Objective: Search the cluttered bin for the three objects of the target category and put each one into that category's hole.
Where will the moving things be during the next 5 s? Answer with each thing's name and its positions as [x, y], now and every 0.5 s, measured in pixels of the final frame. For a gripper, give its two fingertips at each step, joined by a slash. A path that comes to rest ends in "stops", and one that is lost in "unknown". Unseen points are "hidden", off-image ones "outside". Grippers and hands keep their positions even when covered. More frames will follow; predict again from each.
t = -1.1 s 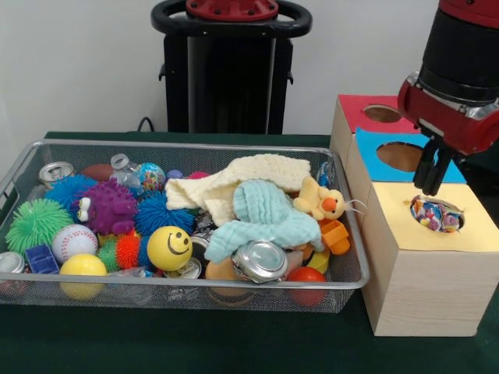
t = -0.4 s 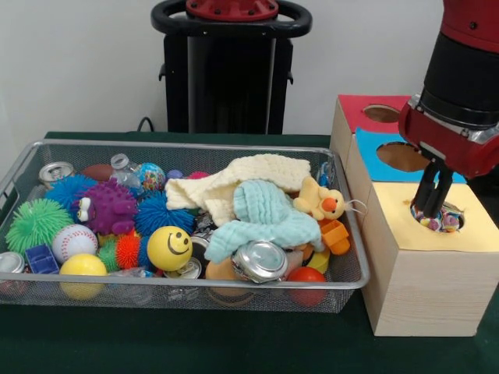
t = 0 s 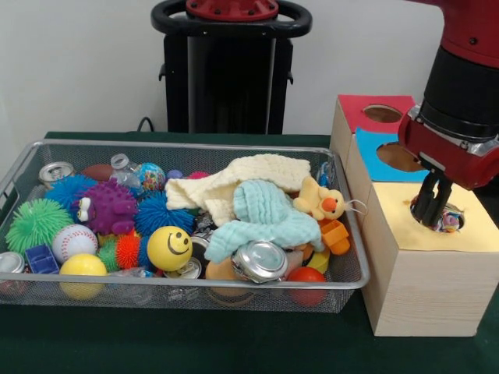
gripper: [415, 217]/[415, 217] [419, 211]/[419, 211] [418, 196]/[418, 196] [421, 214]/[421, 214] [424, 229]/[424, 229] [423, 231]/[423, 231] [445, 208]/[445, 208] [471, 167]/[471, 167] outside/[474, 124] [496, 116]/[457, 105] [481, 107]/[443, 96]

